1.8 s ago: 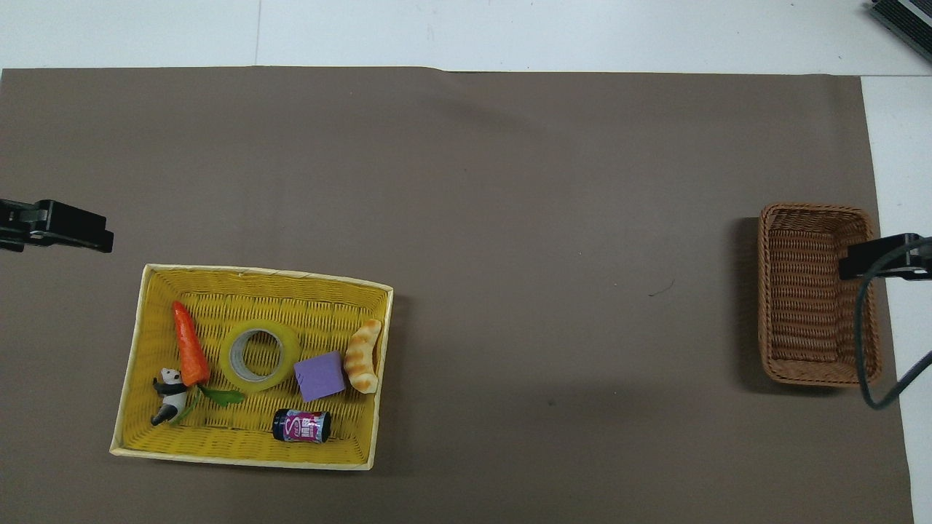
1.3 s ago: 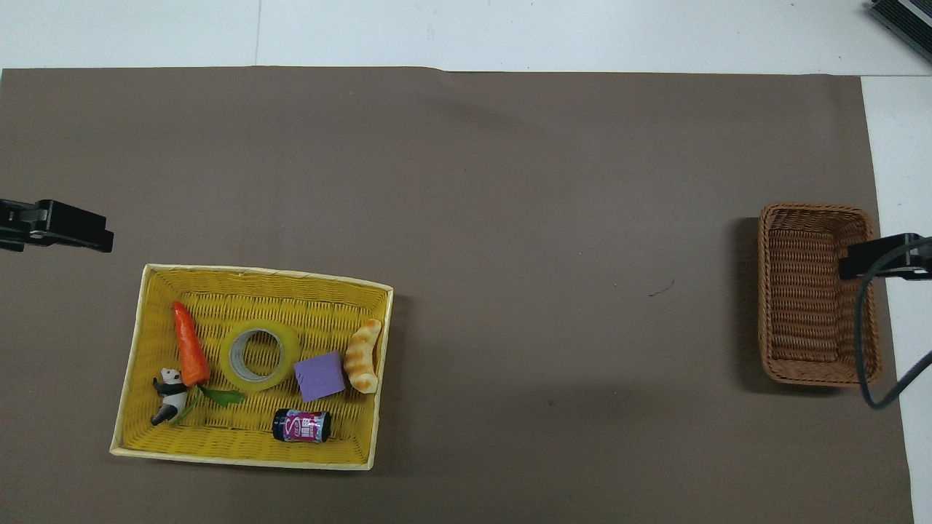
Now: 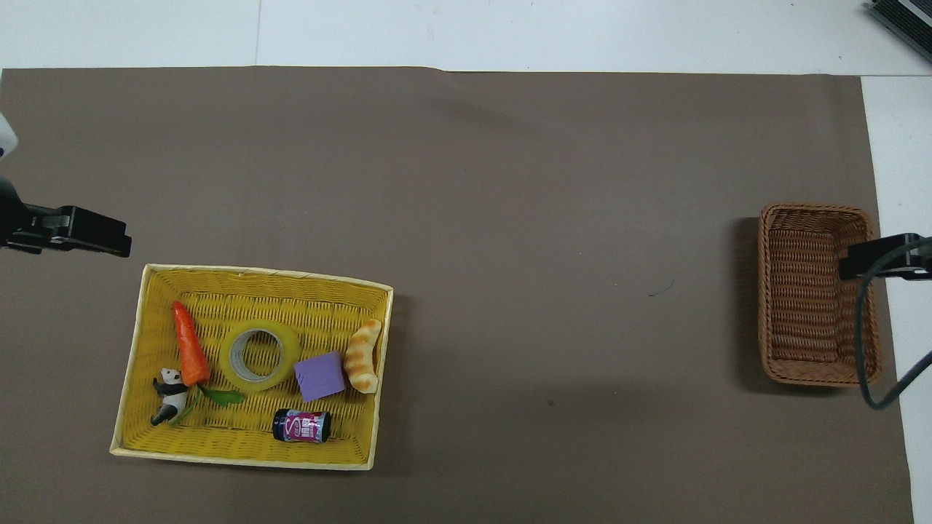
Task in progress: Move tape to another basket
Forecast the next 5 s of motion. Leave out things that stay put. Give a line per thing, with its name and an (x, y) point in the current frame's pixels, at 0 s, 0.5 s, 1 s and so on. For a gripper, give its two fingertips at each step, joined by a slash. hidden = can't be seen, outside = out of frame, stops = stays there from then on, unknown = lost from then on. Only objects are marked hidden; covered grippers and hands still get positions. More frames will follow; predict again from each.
yellow tape roll: (259, 355) (259, 355) (259, 355) (259, 355) (259, 355) (259, 355) (266, 348) (257, 331) (244, 304) (279, 302) (363, 316)
robot's left gripper: (128, 248)/(43, 247) (179, 271)/(96, 272) (202, 294)/(126, 296) (223, 315)/(156, 315) (239, 334)/(178, 333) (253, 342)/(212, 341) (247, 343)/(234, 342) (234, 327)/(221, 326) (209, 295)/(194, 295) (260, 306)/(245, 305) (363, 324)/(349, 326)
robot's right gripper: (930, 274)/(846, 268) (930, 274)/(846, 268) (930, 274)/(846, 268) (930, 274)/(846, 268) (930, 274)/(846, 268) (930, 274)/(846, 268) (930, 274)/(846, 268) (930, 274)/(846, 268) (930, 274)/(846, 268) (928, 274)/(844, 269) (793, 292)/(728, 293)

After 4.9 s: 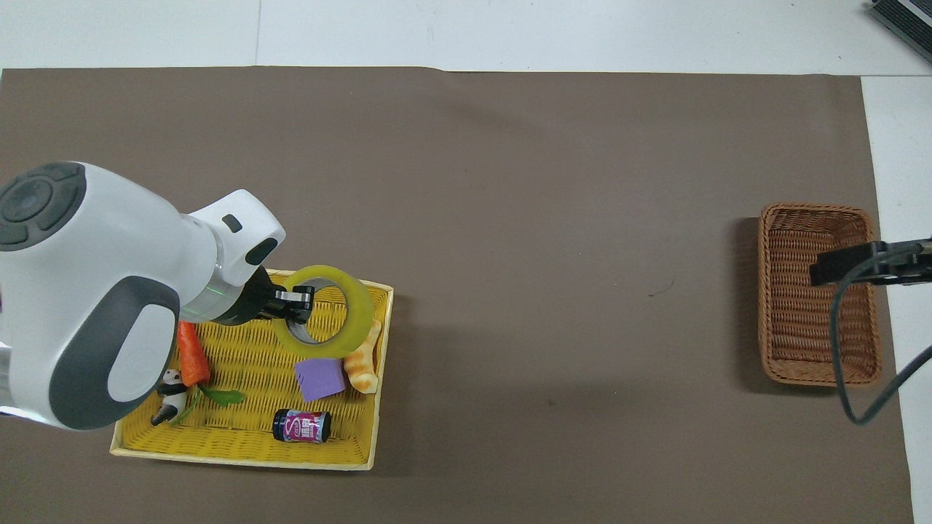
yellow tape roll: (323, 311) (484, 332) (525, 338) (586, 341) (600, 339) (608, 335) (617, 332) (653, 329) (671, 329) (802, 306) (815, 286)
robot's left gripper: (337, 320)/(323, 321) (453, 332)/(439, 334) (537, 347)/(522, 348) (571, 344)/(557, 346) (578, 338)/(563, 340) (594, 328)/(568, 335) (599, 304)/(544, 334) (522, 265)/(478, 308) (418, 239)/(374, 276) (256, 215)/(205, 248) (176, 232)/(102, 233)
robot's right gripper: (831, 283)/(760, 285) (704, 316)/(654, 314) (651, 331)/(612, 321) (647, 339)/(608, 327) (641, 343)/(610, 337) (636, 344)/(616, 340) (629, 341)/(629, 340) (645, 337)/(645, 337) (776, 327)/(776, 327) (818, 301)/(818, 301) (821, 289)/(821, 289)

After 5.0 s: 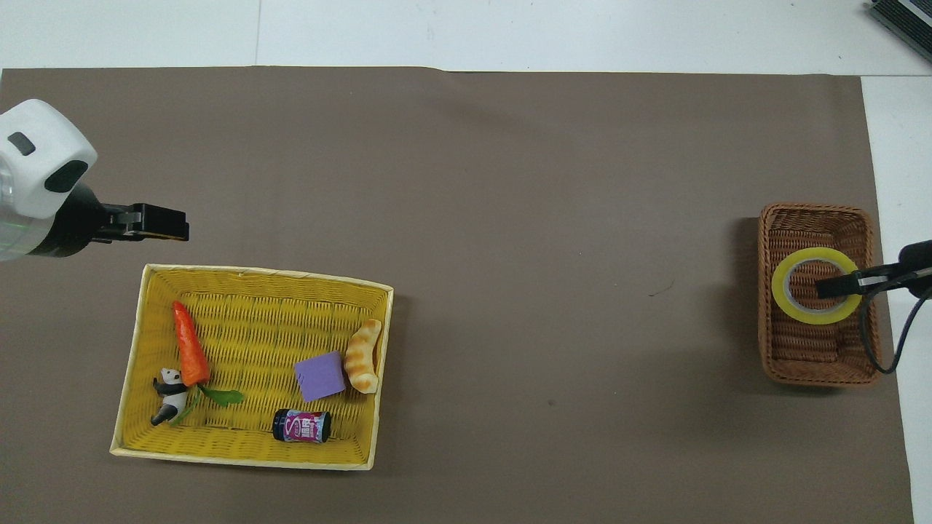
robot's left gripper: (173, 234)/(98, 234) (144, 233)/(64, 228) (143, 232)/(63, 227) (137, 231)/(56, 227) (123, 228)/(40, 225) (110, 225)/(25, 223) (115, 223)/(30, 219) (110, 223)/(24, 219) (78, 221)/outside stops
robot's right gripper: (822, 289)/(822, 289) (821, 292)/(821, 292) (841, 282)/(816, 290) (887, 232)/(847, 243) (889, 203)/(831, 216) (852, 220)/(784, 227) (802, 247)/(729, 242) (886, 262)/(802, 247) outside/(858, 255) outside/(860, 281) outside/(852, 291)

